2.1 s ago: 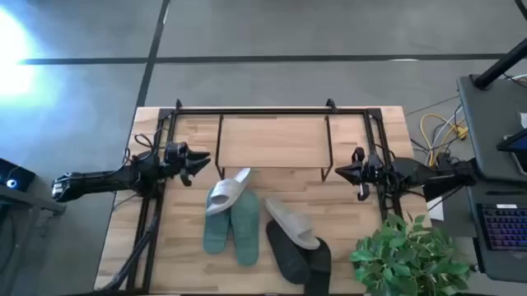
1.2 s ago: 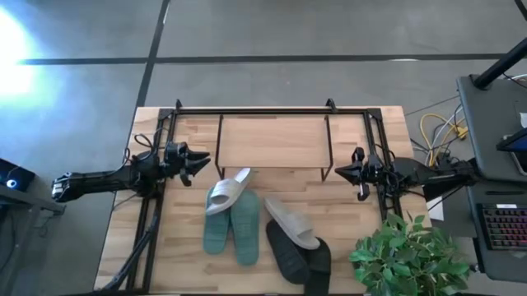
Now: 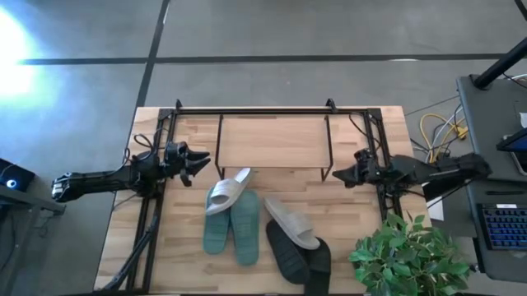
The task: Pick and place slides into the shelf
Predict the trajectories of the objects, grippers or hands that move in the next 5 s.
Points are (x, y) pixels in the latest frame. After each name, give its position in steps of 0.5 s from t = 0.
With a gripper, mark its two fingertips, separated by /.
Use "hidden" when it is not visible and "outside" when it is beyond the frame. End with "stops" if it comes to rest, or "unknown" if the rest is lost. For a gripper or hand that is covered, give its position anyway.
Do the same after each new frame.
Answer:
light grey slide: (291, 224) (291, 224) (291, 224) (288, 219) (283, 210) (280, 199) (282, 177) (284, 155) (285, 142) stops
robot's right gripper: (332, 173)/(332, 173) (308, 198)/(308, 198) (317, 236)/(319, 230) (305, 233)/(310, 220) (298, 225)/(298, 223) (293, 196)/(293, 196) (294, 143)/(294, 143) (301, 134)/(301, 134) (299, 150)/(300, 145) (304, 170)/(313, 161) (282, 181)/(293, 176)

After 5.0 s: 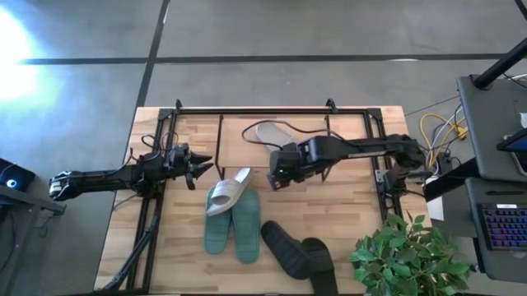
light grey slide: (282, 144) (286, 141) (286, 142) (286, 142) (285, 142) (285, 141) (285, 139) (286, 138) (288, 137) (290, 134) (291, 132)
robot's right gripper: (282, 181)/(293, 176) (303, 143)/(315, 140) (268, 150)/(279, 146) (286, 164)/(297, 160) (288, 153)/(300, 150) (299, 149)/(310, 144) (297, 143)/(308, 136) (260, 151)/(263, 150) (251, 148)/(251, 148) (273, 156)/(273, 156) (282, 136)/(282, 136)

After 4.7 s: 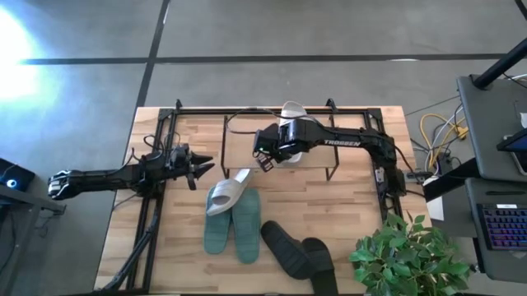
light grey slide: (291, 132) (291, 132) (291, 132) (291, 132) (295, 132) (308, 133) (312, 137) (316, 141) (318, 143) stops
robot's right gripper: (277, 153)/(278, 152) (290, 138)/(291, 136) (289, 132)/(293, 120) (289, 131)/(292, 121) (296, 121)/(297, 117) (319, 117)/(319, 116) (326, 124)/(326, 124) (318, 125)/(318, 125) (316, 126)/(316, 126) (323, 123)/(323, 122) (323, 129)/(324, 125)

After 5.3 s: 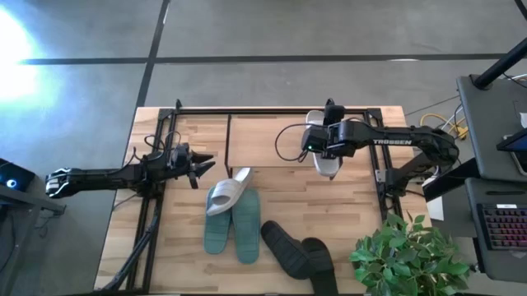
black slide: (287, 250) (287, 250) (287, 250) (287, 250) (287, 250) (287, 250) (285, 252) (277, 263) (276, 256) (277, 217) (277, 178)
robot's left gripper: (214, 158)/(216, 163) (214, 158)/(216, 163) (214, 158)/(216, 163) (214, 158)/(216, 163) (214, 158)/(216, 163) (215, 160)/(216, 165) (215, 161)/(217, 167) (216, 164)/(217, 170) stops
robot's right gripper: (326, 129)/(327, 121) (330, 132)/(332, 124) (336, 133)/(338, 125) (327, 181)/(331, 175) (305, 224)/(309, 222) (299, 233)/(304, 230) (286, 251)/(291, 246) (273, 262)/(278, 256) (270, 261)/(272, 258) (279, 209)/(281, 203) (279, 177)/(277, 174)

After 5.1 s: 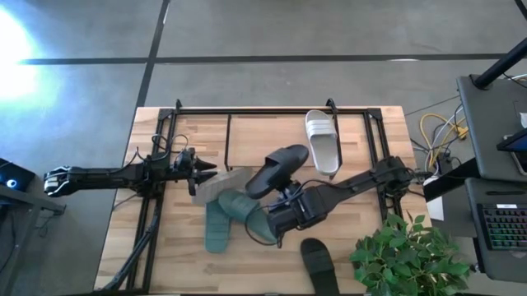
black slide: (278, 170) (272, 155) (268, 149) (267, 151) (268, 150) (270, 150) (272, 154) (274, 156) (273, 156) stops
robot's left gripper: (217, 168)/(218, 173) (217, 168)/(218, 173) (217, 168)/(218, 173) (217, 168)/(217, 172) (227, 168)/(225, 173) (235, 160)/(233, 166) (232, 142)/(232, 149) (237, 152)/(236, 157) (240, 144)/(238, 151) (261, 133)/(260, 140) (267, 133)/(267, 140)
robot's right gripper: (279, 175)/(277, 173) (269, 166)/(267, 163) (267, 153)/(264, 148) (267, 164)/(263, 155) (268, 163)/(264, 153) (267, 165)/(266, 153) (269, 168)/(272, 153) (270, 177)/(275, 164) (275, 160)/(286, 148) (296, 141)/(308, 131) (300, 142)/(312, 131)

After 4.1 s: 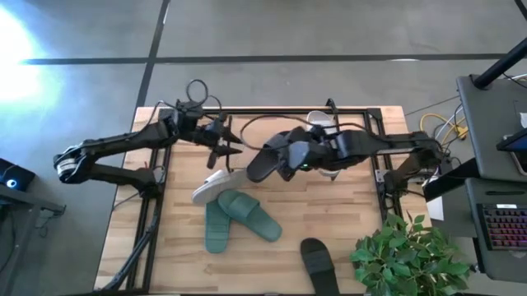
black slide: (273, 155) (272, 154) (271, 152) (270, 150) (263, 148) (256, 146) (251, 145) (250, 145) (246, 144) (241, 143) (240, 141)
robot's left gripper: (243, 142)/(242, 150) (262, 135)/(262, 142) (268, 133)/(269, 140) (268, 132)/(268, 132) (247, 109)/(247, 109) (239, 130)/(239, 130) (239, 131)/(242, 132) (229, 134)/(239, 137) (211, 134)/(211, 134) (209, 136)/(210, 137) (206, 142)/(207, 143)
robot's right gripper: (280, 154)/(291, 142) (298, 141)/(310, 131) (300, 142)/(312, 131) (302, 140)/(315, 130) (316, 119)/(332, 114) (322, 110)/(336, 107) (311, 121)/(322, 113) (287, 140)/(294, 133) (273, 141)/(273, 140) (256, 129)/(256, 128) (262, 141)/(262, 140)

